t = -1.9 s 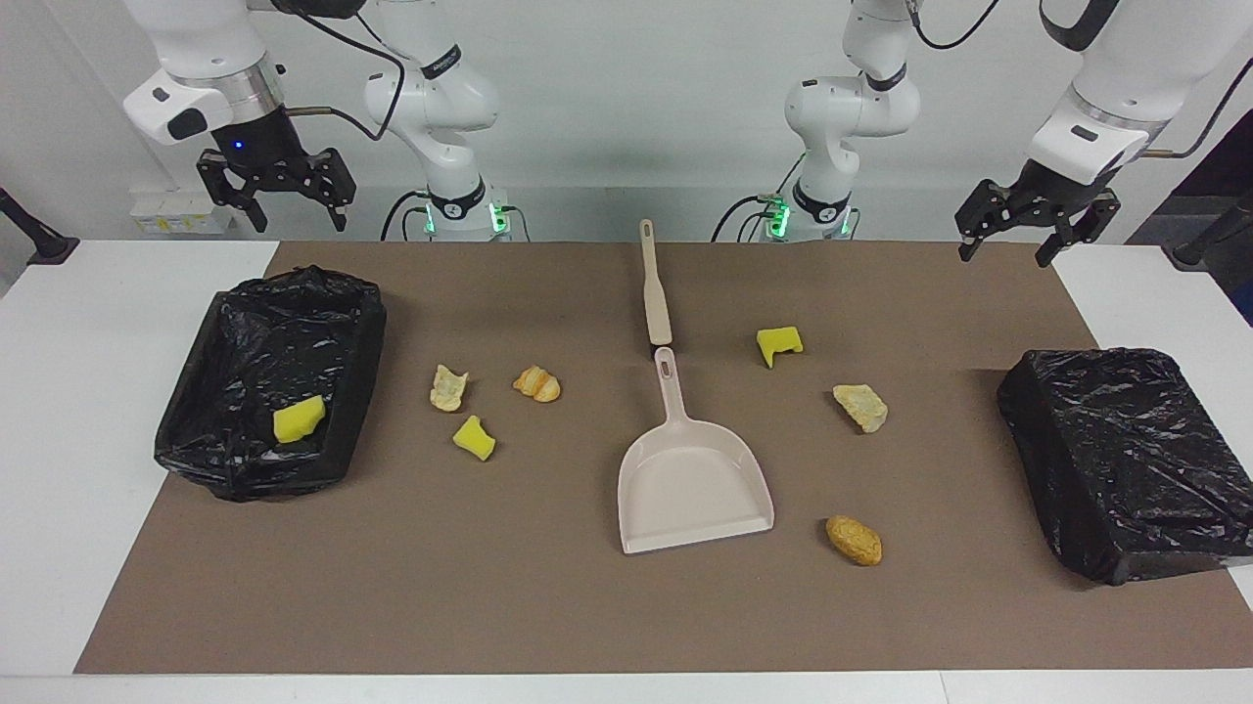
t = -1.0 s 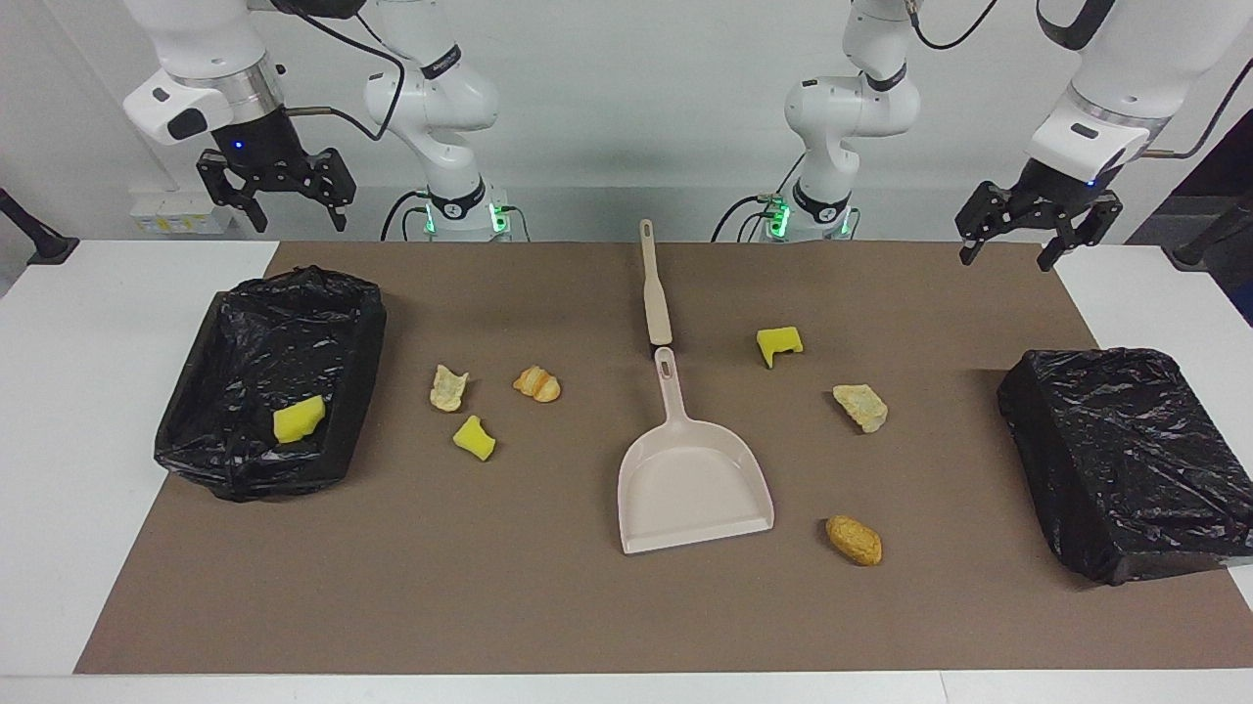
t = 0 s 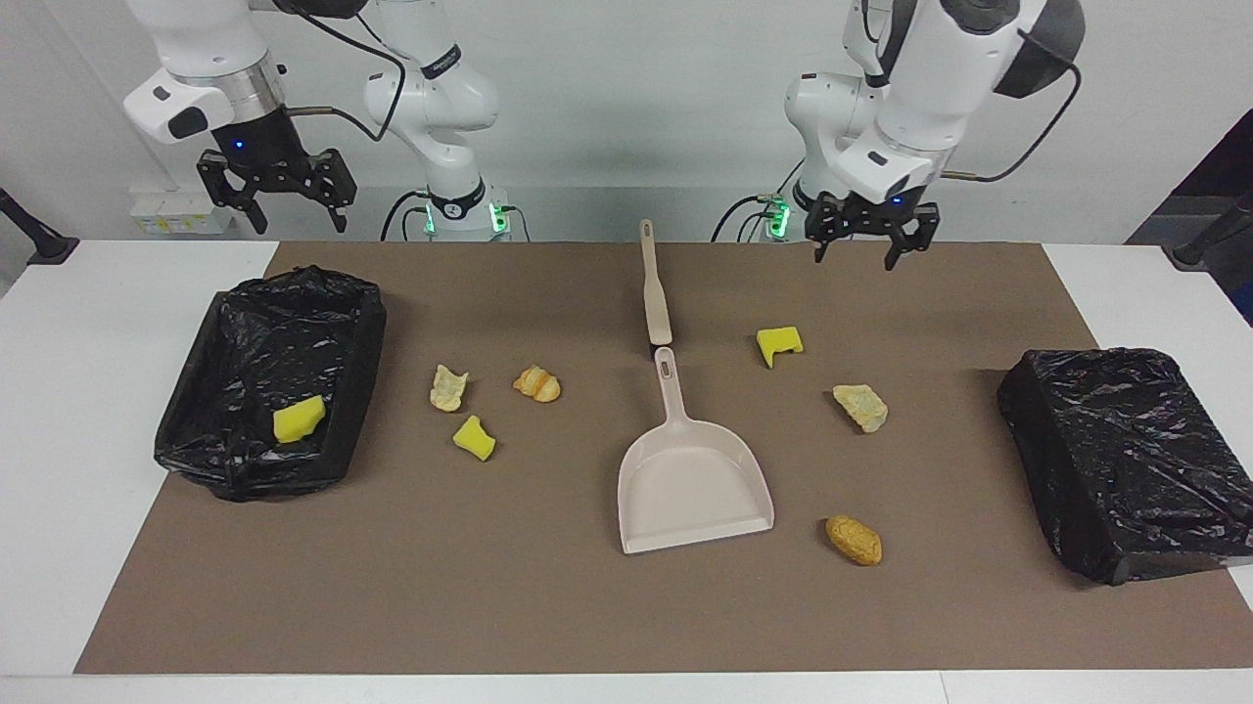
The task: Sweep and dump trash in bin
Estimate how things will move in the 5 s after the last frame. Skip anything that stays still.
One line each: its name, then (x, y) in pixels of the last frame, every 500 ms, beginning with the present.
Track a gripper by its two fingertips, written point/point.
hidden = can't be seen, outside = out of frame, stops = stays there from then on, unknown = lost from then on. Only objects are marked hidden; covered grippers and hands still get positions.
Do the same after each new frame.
beige hand brush: (654, 291) (654, 291) (654, 291) (654, 291) hidden hidden hidden (743, 310) (826, 357) (904, 443) (941, 538)
robot's left gripper: (818, 258)/(883, 265) (701, 237)/(758, 244) (638, 227)/(688, 231) (633, 252)/(679, 254) (630, 258)/(674, 261) (646, 259)/(658, 260) (677, 260)/(690, 261) (742, 269)/(755, 272) (825, 300)/(841, 304) (921, 387)/(939, 394) (973, 491)/(991, 501)
robot's right gripper: (267, 230)/(340, 229) (351, 294)/(422, 287) (473, 372)/(540, 364) (563, 407)/(626, 397) (629, 410)/(685, 398) (652, 415)/(704, 400) (645, 411)/(695, 397) (644, 408)/(692, 395) (644, 407)/(686, 396) (652, 403)/(685, 393) (657, 400)/(674, 395)

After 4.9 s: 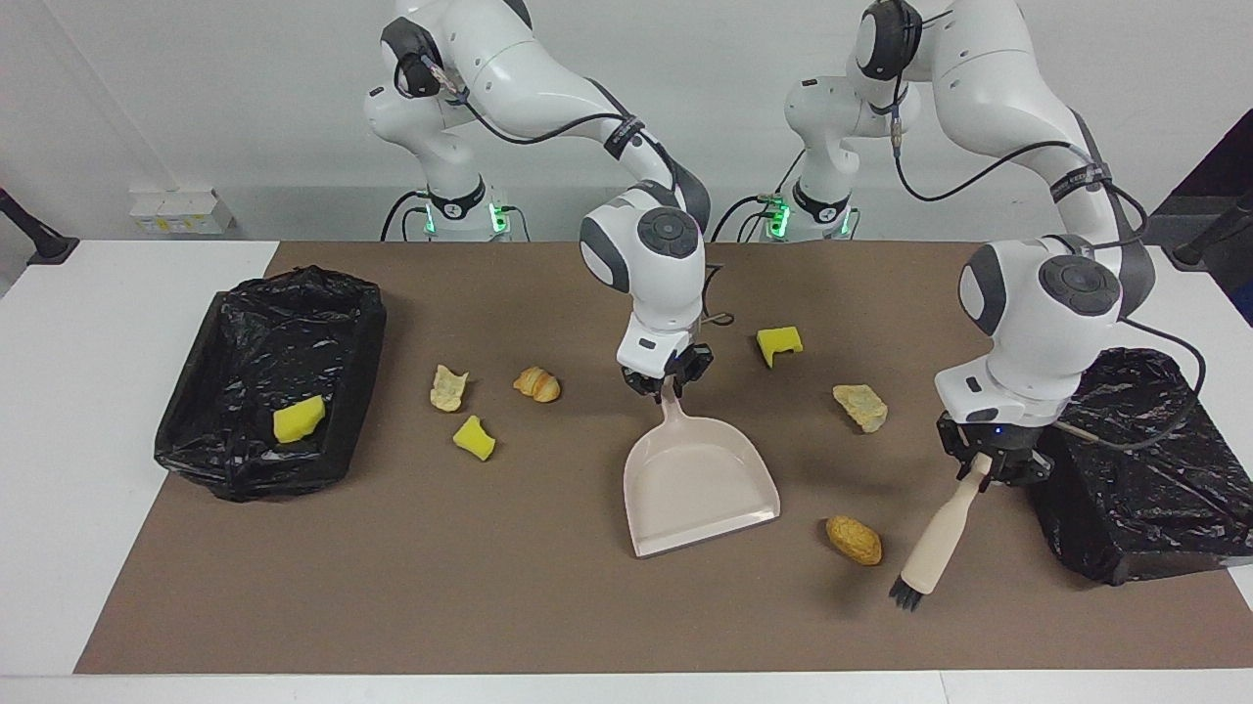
beige dustpan: (695, 473) (659, 452) (663, 422) (661, 410) (658, 401) (652, 397) stops
beige hand brush: (942, 532) (936, 566) (902, 550) (869, 470) (844, 399) (893, 400) (925, 390) (907, 378) (838, 377) (805, 370) (824, 330)
pale bread chunk: (859, 407) (859, 407) (859, 407) (859, 407) (863, 405) (859, 405) (858, 405) (848, 402) (811, 402) (778, 405) (781, 405)
golden oval bread roll: (852, 540) (852, 540) (846, 529) (814, 456) (785, 391) (786, 395) (787, 397) (787, 397) (767, 397) (732, 397) (732, 397)
robot's left gripper: (966, 478)/(984, 488) (975, 518)/(992, 530) (950, 520)/(962, 535) (921, 459)/(928, 473) (889, 382)/(894, 395) (908, 353)/(921, 363) (950, 336)/(966, 339) (900, 323)/(915, 323) (807, 329)/(821, 328) (780, 320)/(794, 318) (798, 279)/(810, 272)
robot's right gripper: (658, 400)/(675, 396) (613, 379)/(630, 373) (590, 373)/(601, 359) (589, 375)/(595, 360) (591, 373)/(596, 358) (588, 371)/(593, 356) stops

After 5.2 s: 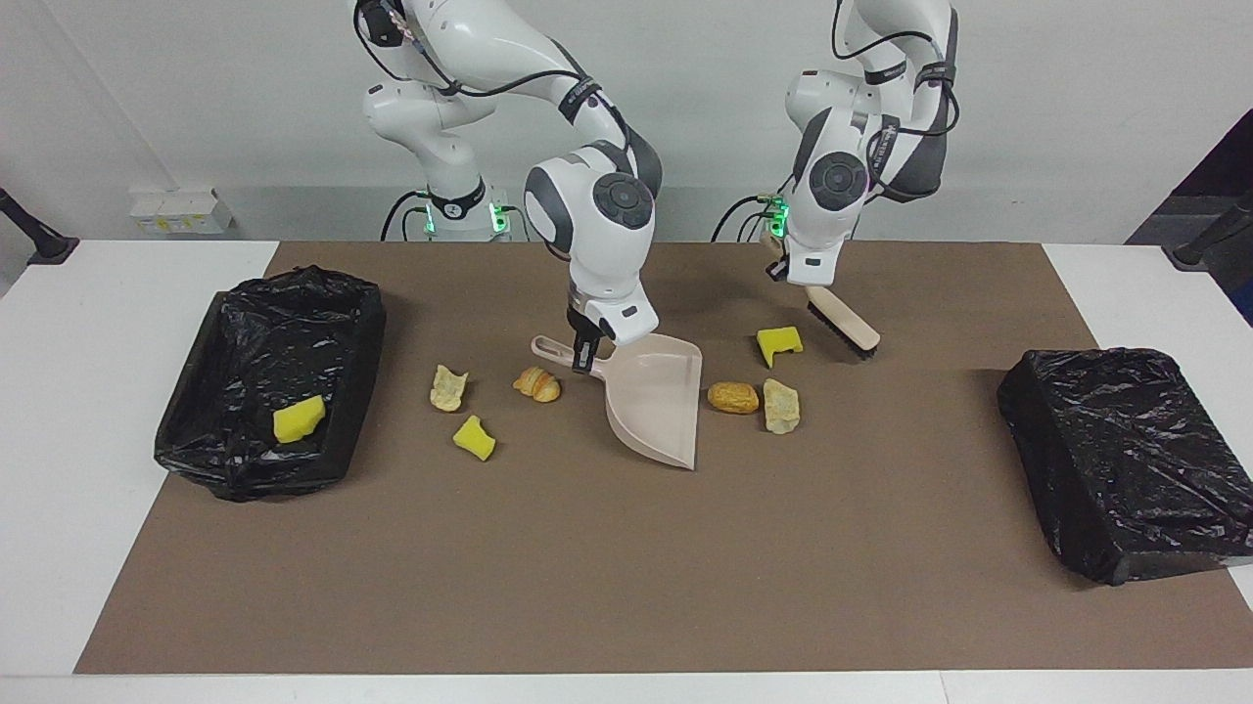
beige dustpan: (646, 393) (646, 393) (646, 393) (645, 393) (639, 397) (638, 397) (638, 397) (626, 402) (597, 396) (527, 378) (363, 346)
beige hand brush: (832, 313) (782, 340) (779, 376) (773, 385) (695, 361) (690, 342) (694, 325) (704, 320) (716, 316) (728, 311) (699, 285)
notched yellow sponge piece: (779, 344) (752, 361) (739, 377) (730, 379) (664, 364) (656, 363) (656, 365) (643, 371) (618, 360) (553, 341) (397, 312)
pale bread chunk: (781, 405) (781, 405) (763, 422) (747, 426) (647, 407) (633, 406) (631, 407) (616, 412) (586, 403) (515, 387) (350, 358)
golden oval bread roll: (732, 397) (732, 397) (727, 401) (717, 399) (637, 375) (623, 375) (619, 379) (604, 384) (576, 372) (507, 354) (346, 325)
robot's left gripper: (785, 275)/(796, 267) (739, 311)/(748, 304) (745, 332)/(757, 327) (763, 336)/(777, 334) (684, 314)/(698, 315) (661, 293)/(675, 293) (677, 276)/(691, 275) (685, 272)/(700, 271) (695, 267)/(709, 266) (713, 263)/(727, 262) (692, 241)/(705, 241)
robot's right gripper: (579, 372)/(582, 357) (578, 373)/(581, 358) (578, 373)/(581, 357) (578, 373)/(581, 357) (570, 381)/(573, 366) (569, 381)/(573, 366) (569, 380)/(573, 365) (554, 382)/(558, 366) (519, 370)/(524, 355) (438, 354)/(445, 337) (264, 322)/(274, 304)

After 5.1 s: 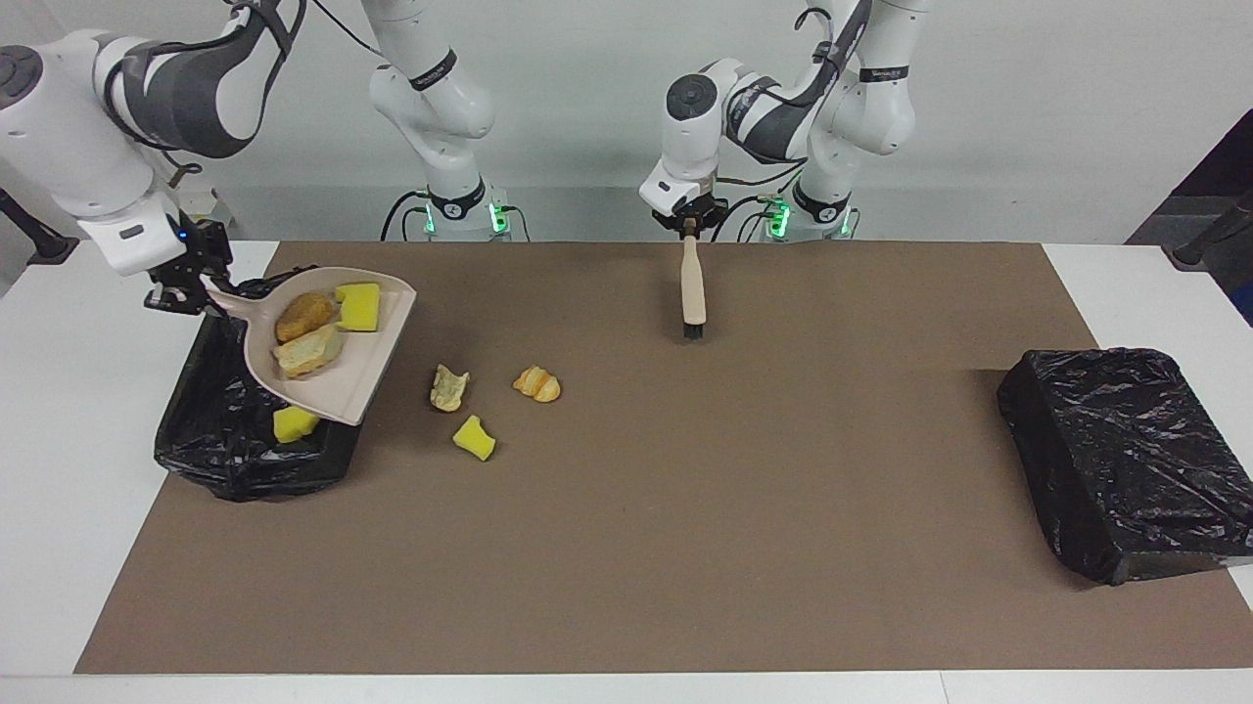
beige dustpan: (321, 338) (209, 355) (239, 348) (240, 333) (257, 292) (386, 344) (521, 387) (612, 420) (664, 435) (698, 439) (695, 442)
notched yellow sponge piece: (356, 305) (255, 326) (327, 338) (333, 337) (331, 338) hidden (331, 338) stops
pale bread chunk: (307, 350) (199, 367) (311, 399) stops
golden oval bread roll: (303, 317) (191, 332) (318, 360) (327, 360) (329, 360) hidden (329, 360) stops
robot's left gripper: (680, 237)/(693, 237) (668, 236)/(681, 236) (665, 239)/(684, 239) (669, 254)/(716, 255) (761, 271)/(817, 275) (877, 287)/(940, 292) (944, 263)/(1015, 268) stops
robot's right gripper: (217, 313)/(227, 295) (96, 314)/(109, 297) (146, 307)/(157, 290) (140, 286)/(151, 270) (150, 226)/(168, 213) (326, 264)/(347, 256) (493, 301)/(513, 297) (603, 340)/(622, 340) (665, 356)/(683, 356) (683, 364)/(701, 363) (681, 369)/(698, 368)

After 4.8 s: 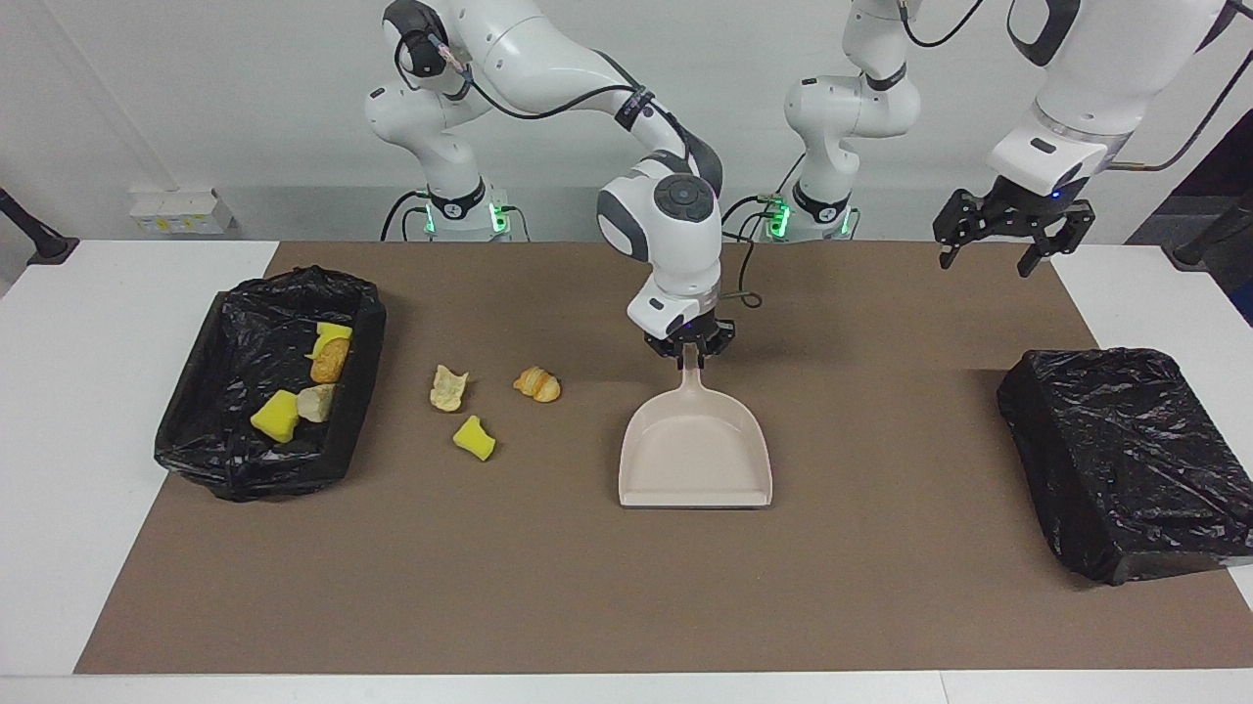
beige dustpan: (695, 442) (695, 442) (695, 442) (695, 442) (695, 442) (695, 442) (695, 442) (697, 448) (719, 462) (746, 463) (749, 452)
beige hand brush: hidden hidden hidden (675, 272) (675, 272) (675, 272) (675, 272) (675, 272) (675, 271) (666, 269) (623, 263)
robot's left gripper: (949, 264)/(1022, 270) (949, 267)/(1023, 273) (939, 267)/(1013, 274) (861, 306)/(932, 318) (714, 381)/(775, 389) (676, 379)/(730, 386) (669, 365)/(717, 372) (689, 373)/(707, 376) (747, 389)/(766, 396) (810, 403)/(824, 417) (825, 405)/(836, 422)
robot's right gripper: (681, 367)/(699, 366) (677, 369)/(701, 368) (662, 358)/(717, 355) (647, 273)/(703, 271) (649, 208)/(698, 205) (655, 216)/(701, 216) (656, 233)/(700, 234) (666, 241)/(692, 242) (675, 240)/(687, 240) (673, 233)/(685, 234) (635, 219)/(648, 221)

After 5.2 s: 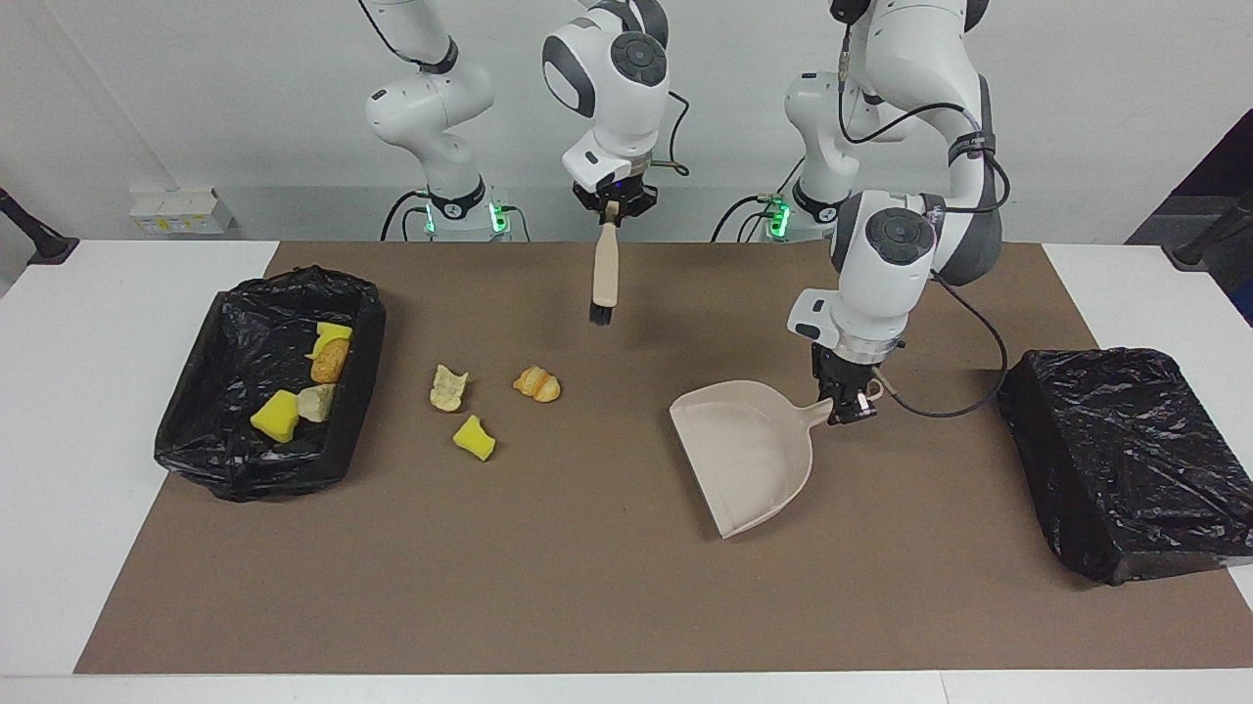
beige dustpan: (750, 448) (735, 438) (708, 429) (694, 428) (693, 427) (694, 421) (705, 410) (728, 392) (717, 373) (709, 358) (713, 358)
beige hand brush: (605, 260) (527, 331) (428, 371) (430, 379) (483, 376) (555, 368) (596, 361) (594, 348) (574, 334) (573, 322) (632, 319)
pale bitten bread slice: (448, 387) (448, 387) (448, 387) (448, 387) (499, 374) (569, 356) (596, 337) (590, 338) (591, 338) (602, 337) (646, 330)
small croissant: (536, 383) (536, 383) (536, 383) (536, 383) (553, 382) (597, 374) (619, 360) (621, 360) (621, 360) (626, 359) (650, 358)
yellow sponge wedge: (474, 438) (474, 438) (474, 438) (474, 438) (503, 441) (538, 445) stops
robot's left gripper: (825, 406)/(835, 422) (812, 408)/(819, 425) (786, 401)/(792, 418) (766, 394)/(773, 410) (764, 392)/(772, 408) (764, 386)/(771, 401) (771, 383)/(777, 398) (798, 355)/(802, 371) (778, 338)/(781, 353) stops
robot's right gripper: (603, 222)/(616, 224) (517, 286)/(531, 287) (417, 322)/(432, 322) (407, 335)/(422, 333) (457, 338)/(471, 336) (536, 329)/(548, 325) (582, 328)/(595, 323) (564, 296)/(578, 294) (526, 265)/(539, 266) (570, 282)/(582, 282) (630, 275)/(642, 274)

